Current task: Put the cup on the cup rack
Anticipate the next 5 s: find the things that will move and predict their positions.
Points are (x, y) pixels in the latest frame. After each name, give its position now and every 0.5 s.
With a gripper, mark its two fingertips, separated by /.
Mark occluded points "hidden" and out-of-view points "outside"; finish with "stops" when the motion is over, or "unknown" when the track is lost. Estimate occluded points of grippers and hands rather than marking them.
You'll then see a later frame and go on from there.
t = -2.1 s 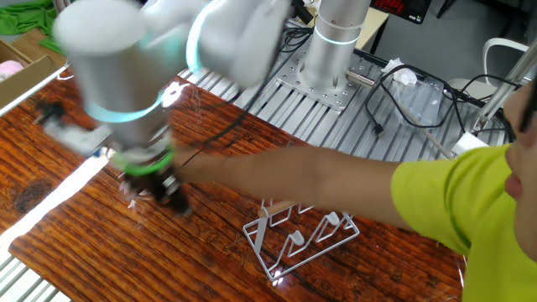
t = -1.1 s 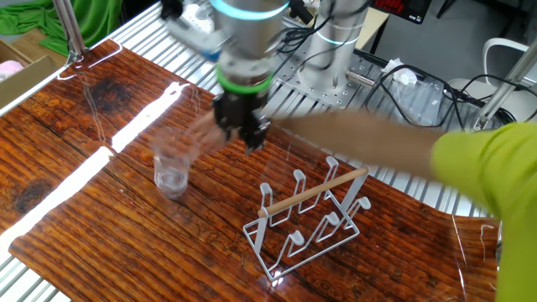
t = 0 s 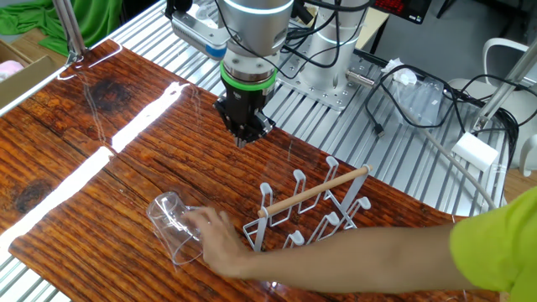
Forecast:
black robot gripper: (243, 147)/(237, 144) (243, 147)/(237, 144) (243, 147)/(237, 144) (243, 147)/(237, 144) (243, 147)/(237, 144) (243, 147)/(237, 144) (243, 147)/(237, 144) (242, 147)/(237, 145) (237, 152)/(233, 150) (223, 163)/(219, 159) (211, 172)/(207, 169)

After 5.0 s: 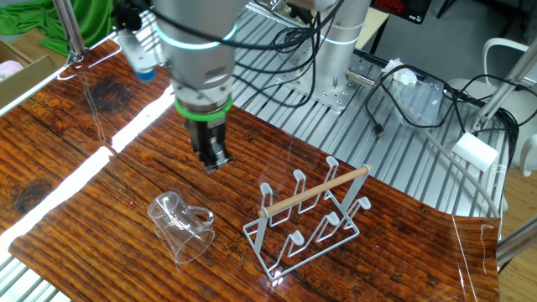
black robot gripper: (211, 172)/(207, 169) (197, 180)/(196, 176) (180, 188)/(181, 183) (166, 195)/(170, 189) (164, 201)/(171, 193) (162, 206)/(172, 195) (163, 206)/(174, 194) (163, 209)/(175, 194) (163, 213)/(175, 193) (163, 218)/(174, 192) (166, 219)/(175, 191)

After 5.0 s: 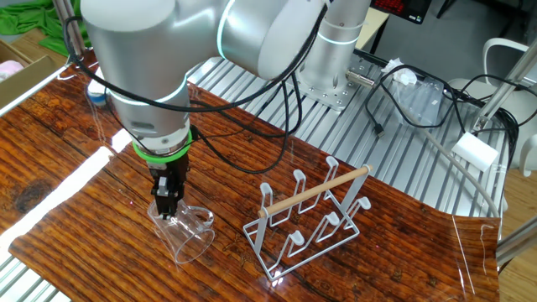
black robot gripper: (166, 219)/(175, 191) (169, 219)/(175, 190) (172, 221)/(176, 190) (174, 223)/(177, 191) (176, 220)/(180, 187) (173, 219)/(180, 186) (164, 221)/(178, 187) (159, 221)/(179, 186) (157, 216)/(184, 185) (151, 216)/(183, 185) (144, 219)/(180, 190)

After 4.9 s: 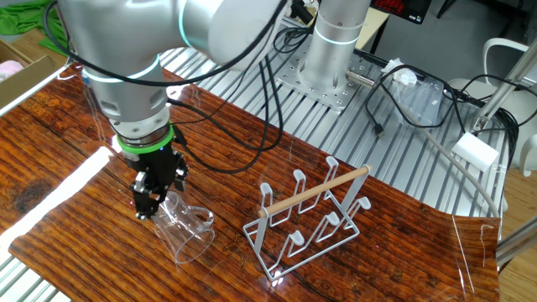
black robot gripper: (145, 219)/(180, 190) (139, 221)/(178, 193) (136, 226)/(178, 196) (138, 227)/(180, 197) (141, 230)/(181, 200) (143, 232)/(181, 203) (143, 232)/(180, 203) (144, 233)/(176, 205) (144, 233)/(174, 204) (143, 237)/(172, 206) (143, 236)/(169, 202)

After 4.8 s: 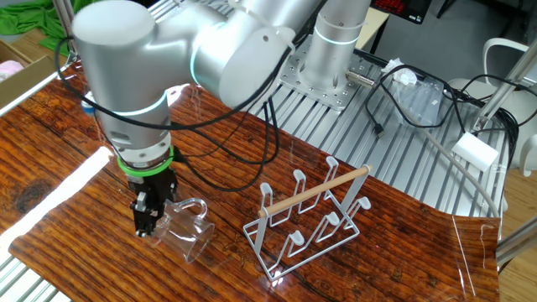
clear cup with handle: (181, 229) (180, 226) (180, 221) (188, 212) (196, 203) (203, 194) (211, 185) (220, 173) (228, 164) (239, 161) (250, 162)
black robot gripper: (143, 236)/(170, 203) (142, 236)/(168, 201) (144, 232)/(166, 196) (158, 220)/(175, 185) (169, 210)/(182, 176) (179, 202)/(188, 168) (190, 193)/(194, 160) (203, 179)/(205, 148) (212, 170)/(213, 140) (225, 166)/(225, 136) (240, 166)/(237, 135)

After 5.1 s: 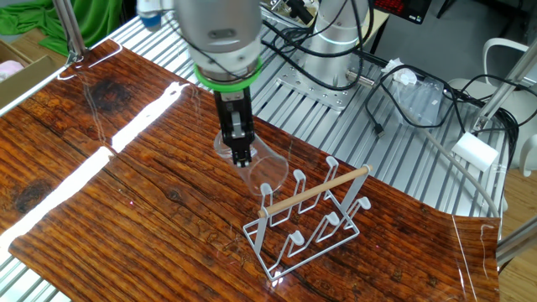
clear cup with handle: (253, 163) (255, 172) (258, 177) (261, 180) (263, 184) (265, 188) (266, 192) (266, 195) stops
black robot gripper: (243, 166)/(239, 136) (248, 175)/(243, 144) (253, 182)/(247, 151) (259, 185)/(251, 154) (264, 190)/(254, 159) (268, 195)/(257, 164) (269, 199)/(258, 167) (270, 203)/(259, 171) stops

